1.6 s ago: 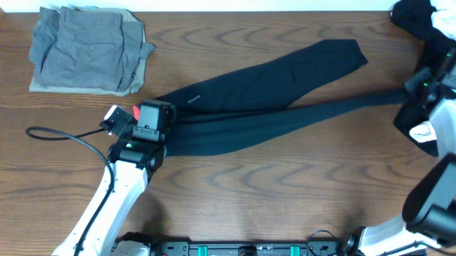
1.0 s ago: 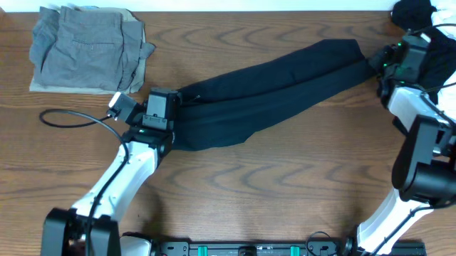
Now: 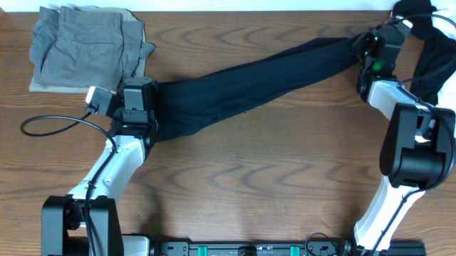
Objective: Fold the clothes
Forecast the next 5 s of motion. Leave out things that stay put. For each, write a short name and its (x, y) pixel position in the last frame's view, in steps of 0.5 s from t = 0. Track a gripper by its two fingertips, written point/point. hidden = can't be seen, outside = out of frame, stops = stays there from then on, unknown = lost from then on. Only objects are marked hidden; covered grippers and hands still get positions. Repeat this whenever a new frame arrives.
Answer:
black leggings with red waistband: (239, 90) (239, 90) (239, 90) (239, 90) (239, 90) (239, 90) (240, 90) (252, 96) (264, 100) (266, 101) (267, 101)
robot's left gripper: (116, 103)/(120, 92) (111, 111)/(125, 81) (134, 117)/(158, 97) (137, 125)/(165, 109) (135, 129)/(165, 114) stops
robot's right gripper: (373, 29)/(375, 30) (340, 18)/(367, 31) (327, 34)/(357, 36) (350, 28)/(381, 27) (341, 45)/(369, 44) (344, 49)/(358, 49) (353, 56)/(356, 56) (372, 77)/(372, 77) (385, 82)/(404, 90) (383, 83)/(402, 89) (388, 92)/(401, 96)

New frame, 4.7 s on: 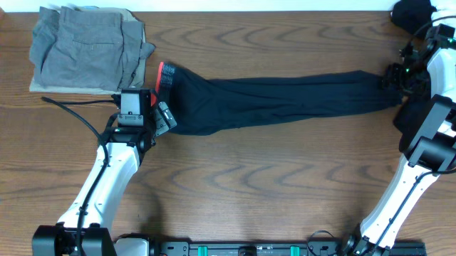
black leggings with red waistband: (266, 101) (268, 101) (270, 101) (266, 101) (252, 102) (246, 102) (240, 102) stops
robot's left gripper: (135, 129)/(165, 114) (135, 129)/(165, 114) (135, 129)/(165, 113) (135, 129)/(165, 113) (135, 129)/(165, 113) (135, 129)/(165, 113) (135, 129)/(165, 113) (135, 129)/(165, 113) (141, 117)/(170, 106) (149, 97)/(173, 85) (156, 110)/(170, 103)
robot's right gripper: (381, 87)/(401, 93) (393, 94)/(394, 94) (403, 86)/(403, 86) (370, 73)/(370, 73) (305, 76)/(305, 76) (274, 88)/(274, 88) (258, 91)/(261, 90) (251, 93)/(262, 88) (259, 78)/(273, 73) stops

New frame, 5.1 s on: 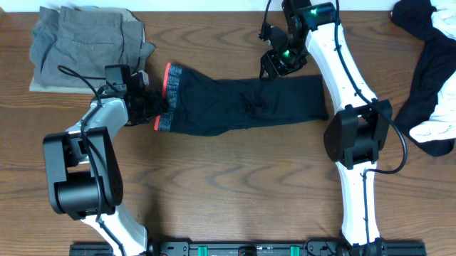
black leggings with red waistband: (238, 102) (236, 104) (224, 105) (212, 112) (210, 110) (225, 107) (240, 104) (253, 103) stops
robot's left gripper: (156, 110)/(166, 105) (157, 108)/(157, 108) (149, 93)/(150, 93) (135, 98)/(136, 97) (158, 81)/(159, 81) (223, 74)/(224, 74) (251, 75)/(251, 75) (268, 76)/(268, 76) (261, 84)/(293, 88) (208, 87)/(239, 82) (201, 90)/(232, 86)
robot's right gripper: (262, 78)/(275, 73) (274, 76)/(286, 72) (283, 70)/(295, 66) (289, 68)/(302, 65) (288, 64)/(302, 61) (297, 57)/(311, 55) (311, 53)/(325, 52) (311, 52)/(325, 51) (310, 54)/(325, 53) (302, 77)/(315, 76) (281, 93)/(290, 90)

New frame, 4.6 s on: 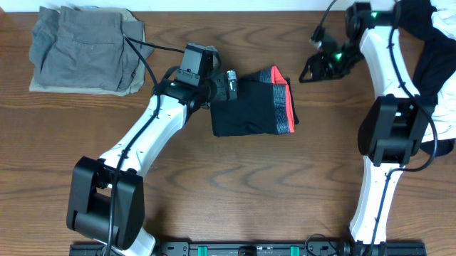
black leggings with red waistband: (255, 104) (255, 104) (257, 102) (258, 102) (258, 102) (258, 102) (245, 99) (231, 95) (224, 92) (220, 91) (220, 91)
robot's left gripper: (206, 87)/(237, 83) (198, 91)/(229, 87) (194, 93)/(225, 89) (193, 94)/(224, 89) (212, 98)/(243, 100) (243, 111)/(244, 111) (225, 112)/(226, 113) (178, 80)/(191, 81) (218, 77)/(241, 94) (239, 101)/(257, 123) (232, 106)/(251, 129)
robot's right gripper: (300, 82)/(312, 81) (279, 94)/(289, 91) (289, 91)/(289, 91) (287, 89)/(303, 86) (306, 62)/(323, 61) (318, 61)/(324, 61) (317, 60)/(324, 60) (317, 60)/(325, 60) stops

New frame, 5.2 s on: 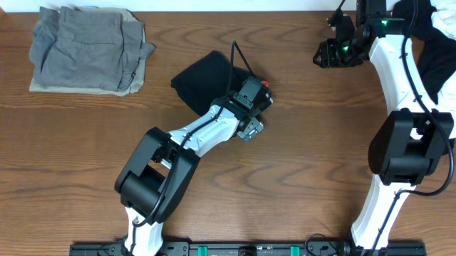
black leggings with red waistband: (220, 91) (218, 87) (209, 80) (189, 56) (125, 38) (62, 36) (34, 36) (32, 32) (42, 34) (68, 40) (80, 40)
robot's left gripper: (231, 104)/(249, 126) (235, 106)/(236, 107) (216, 88)/(217, 90) (187, 41)/(188, 41) (102, 13)/(104, 13) (46, 24)/(49, 24) (7, 15)/(10, 15) (10, 7)/(12, 7) (31, 16)/(33, 16) (92, 27)/(102, 27) (103, 23)/(136, 21)
robot's right gripper: (314, 60)/(328, 60) (314, 60)/(328, 60) (314, 60)/(328, 59) (314, 60)/(328, 59) (313, 59)/(326, 59) (301, 57)/(314, 56) (291, 60)/(304, 58) (291, 60)/(305, 58) (291, 62)/(305, 60) (290, 62)/(305, 60) (286, 61)/(302, 58)

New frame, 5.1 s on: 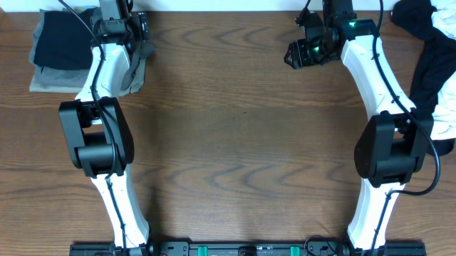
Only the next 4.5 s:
robot's left gripper: (104, 24)/(137, 22) (100, 12)/(142, 13) (132, 35)/(170, 38) stops
robot's right gripper: (285, 58)/(302, 55) (291, 47)/(313, 36) (328, 2)/outside (333, 40)/(378, 14) (340, 49)/(385, 22) (333, 85)/(372, 60) (316, 99)/(354, 84) (311, 135)/(347, 123) (311, 146)/(347, 134) (314, 152)/(350, 141)

